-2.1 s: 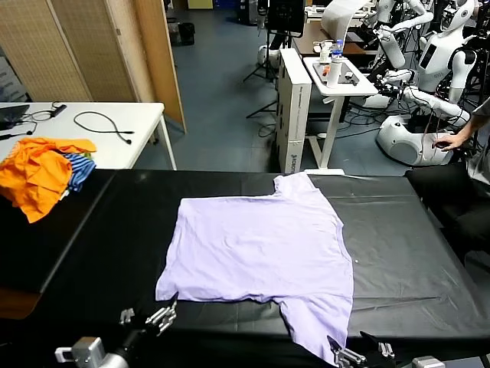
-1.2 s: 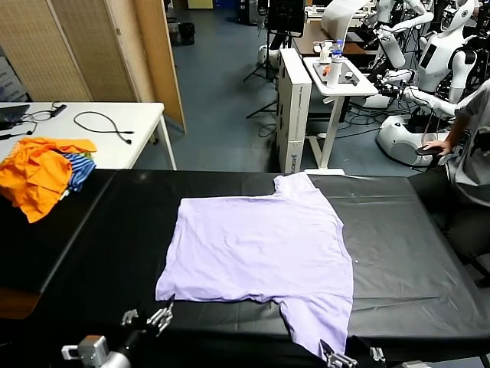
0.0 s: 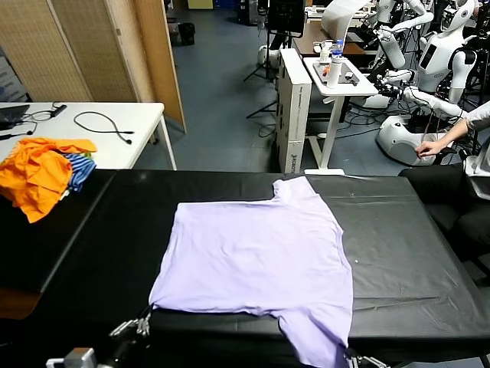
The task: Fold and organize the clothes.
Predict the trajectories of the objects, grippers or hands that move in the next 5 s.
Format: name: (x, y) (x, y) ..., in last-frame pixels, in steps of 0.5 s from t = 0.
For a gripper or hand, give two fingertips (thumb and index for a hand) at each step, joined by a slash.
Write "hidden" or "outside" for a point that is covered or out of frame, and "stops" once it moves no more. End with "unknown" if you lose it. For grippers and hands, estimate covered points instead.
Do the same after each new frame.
lavender T-shirt: (264, 263) (262, 258) (259, 242) (257, 237) (257, 236) (257, 236) (257, 236) (260, 238) (259, 254) (257, 262) (257, 263)
hand on the left: (420, 156)/(416, 154) (421, 159)/(416, 156) (420, 158)/(416, 156) (421, 156)/(417, 154) (420, 154)/(418, 151) (439, 163)/(432, 161) (458, 181)/(452, 179) (467, 180)/(461, 182) (457, 179)/(455, 183) (467, 169)/(466, 180) (467, 172)/(465, 184)
robot's left gripper: (152, 306)/(155, 305) (156, 277)/(159, 277) (158, 252)/(161, 252) (159, 249)/(162, 249) (161, 250)/(170, 250) (151, 263)/(181, 262) (155, 266)/(178, 265) (160, 272)/(163, 272) (150, 295)/(153, 295) (142, 299)/(156, 299) (138, 265)/(168, 263)
robot's right gripper: (334, 336)/(331, 336) (335, 277)/(332, 277) (325, 246)/(322, 247) (320, 240)/(318, 240) (331, 245)/(306, 251) (345, 264)/(315, 272) (333, 273)/(327, 275) (337, 281)/(334, 282) (340, 301)/(337, 302) (357, 304)/(325, 315) (363, 252)/(331, 260)

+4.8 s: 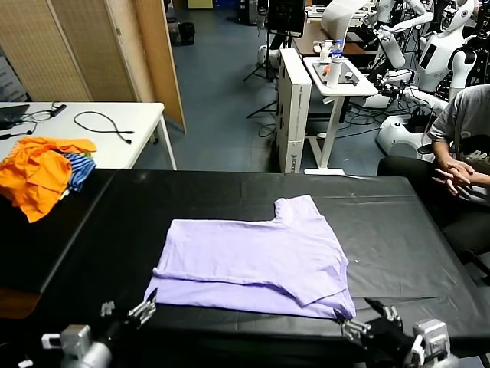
lavender T-shirt: (257, 263) (257, 263) (257, 263) (257, 263) (257, 263) (257, 263) (258, 263) (258, 262) (257, 265) (256, 275) (255, 282)
hand on the left: (472, 171)/(469, 182) (458, 173)/(459, 186) (449, 173)/(446, 177) (442, 171)/(437, 169) (441, 167)/(434, 163) (440, 166)/(434, 163) (473, 110)/(477, 105) (475, 106)/(482, 99) (470, 114)/(479, 106) (471, 116)/(480, 107) (474, 111)/(484, 104)
hand on the right: (452, 168)/(436, 170) (455, 170)/(443, 174) (456, 172)/(450, 177) (457, 173)/(453, 179) outside outside outside outside (483, 116)/(480, 107) (485, 116)/(483, 107) (487, 113)/(484, 104)
robot's left gripper: (131, 285)/(163, 284) (152, 236)/(179, 234) (162, 219)/(187, 218) (160, 218)/(184, 216) (168, 220)/(192, 219) (171, 220)/(190, 220) (182, 219)/(184, 219) (180, 215)/(182, 215) (176, 220)/(178, 220) (174, 234)/(177, 235) (172, 249)/(175, 249)
robot's right gripper: (362, 278)/(329, 288) (356, 227)/(326, 233) (343, 207)/(317, 212) (333, 201)/(308, 206) (326, 204)/(302, 209) (315, 210)/(304, 212) (312, 209)/(310, 209) (314, 199)/(312, 200) (327, 216)/(325, 216) (340, 256)/(337, 257) (338, 288)/(335, 289)

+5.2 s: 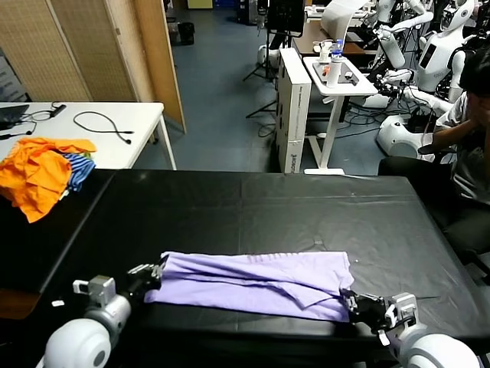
hand on the left: (475, 107)/(485, 101) (473, 122)/(477, 124) (465, 154)/(460, 160) (454, 180)/(451, 187) stops
hand on the right: (488, 111)/(484, 103) (486, 121)/(483, 115) (485, 123)/(480, 117) outside (488, 208)/(487, 213) stops
robot's left gripper: (169, 256)/(172, 256) (142, 273)/(170, 275) (132, 253)/(164, 251) (147, 253)/(177, 255) (154, 256)/(181, 255) (153, 260)/(181, 259) (172, 262)/(175, 262) (177, 251)/(184, 252) (150, 252)/(178, 251) (147, 262)/(175, 258) (157, 267)/(184, 261)
robot's right gripper: (336, 289)/(333, 290) (347, 281)/(316, 291) (358, 256)/(327, 261) (355, 245)/(326, 248) (351, 249)/(322, 252) (346, 253)/(319, 255) (334, 256)/(331, 256) (342, 239)/(324, 240) (352, 240)/(323, 244) (345, 241)/(316, 246) (342, 240)/(314, 246)

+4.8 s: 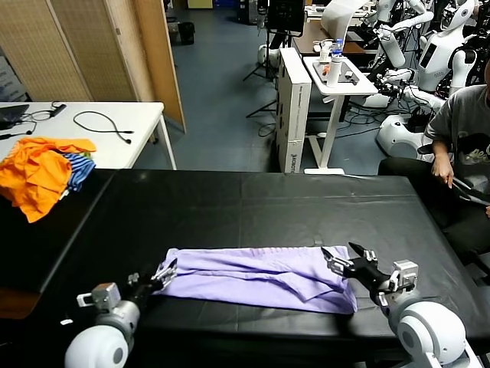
lavender T-shirt: (260, 278) (251, 277) (242, 276) (236, 275) (230, 274) (224, 272) (225, 273) (225, 274) (225, 274) (227, 275) (229, 276)
robot's left gripper: (152, 264)/(180, 258) (162, 268)/(184, 263) (161, 264)/(165, 263) (99, 242)/(105, 242) (162, 245)/(167, 244) (229, 253)/(233, 253) (236, 254)/(240, 254) (224, 247)/(253, 248) (163, 231)/(195, 231) (155, 243)/(187, 242) (156, 246)/(188, 244)
robot's right gripper: (345, 241)/(316, 246) (339, 239)/(311, 245) (336, 240)/(308, 246) (338, 245)/(310, 251) (354, 255)/(324, 259) (368, 269)/(337, 271) (360, 268)/(329, 271) (332, 260)/(303, 267) (281, 259)/(254, 270) (255, 263)/(242, 269) (259, 278)/(256, 280)

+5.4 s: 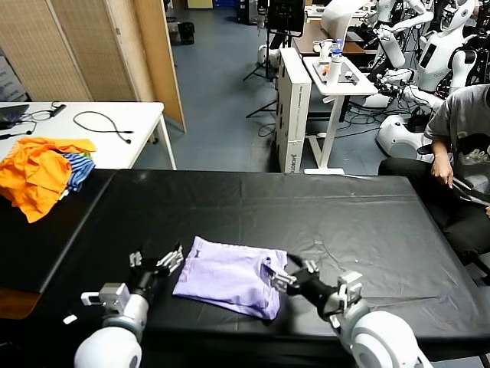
lavender T-shirt: (231, 277) (231, 277) (230, 277) (230, 277) (230, 277) (230, 277) (221, 275) (175, 268) (129, 261) (137, 254) (167, 259)
robot's left gripper: (152, 242)/(184, 240) (161, 240)/(191, 242) (171, 241)/(200, 245) (176, 239)/(203, 238) (182, 246)/(202, 242) (182, 260)/(202, 254) (187, 263)/(203, 257) (184, 261)/(186, 261) (106, 246)/(110, 245) (72, 229)/(77, 229) (205, 247)/(208, 248)
robot's right gripper: (283, 256)/(256, 268) (296, 246)/(268, 256) (303, 246)/(275, 255) (309, 247)/(281, 256) (314, 253)/(286, 261) (312, 253)/(284, 261) (310, 252)/(282, 261) (312, 253)/(283, 262) (304, 254)/(277, 263) (299, 257)/(271, 265) (317, 262)/(289, 267)

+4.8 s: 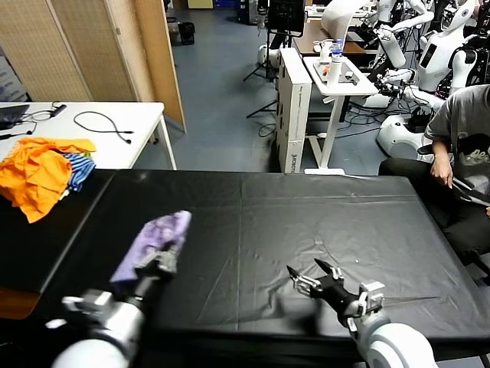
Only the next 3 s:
lavender T-shirt: (150, 249) (192, 273) (202, 279) (206, 277) (231, 264) (242, 259) (243, 258)
robot's left gripper: (155, 233)/(159, 233) (231, 263)/(238, 264) (200, 244)/(231, 251) (176, 241)/(209, 246) (161, 245)/(195, 246) (158, 245)/(191, 244) (149, 252)/(183, 252)
robot's right gripper: (308, 258)/(280, 265) (312, 267)/(285, 271) (286, 277)/(261, 280) (256, 284)/(239, 287) (266, 264)/(263, 264) (299, 247)/(281, 251) (334, 253)/(305, 260)

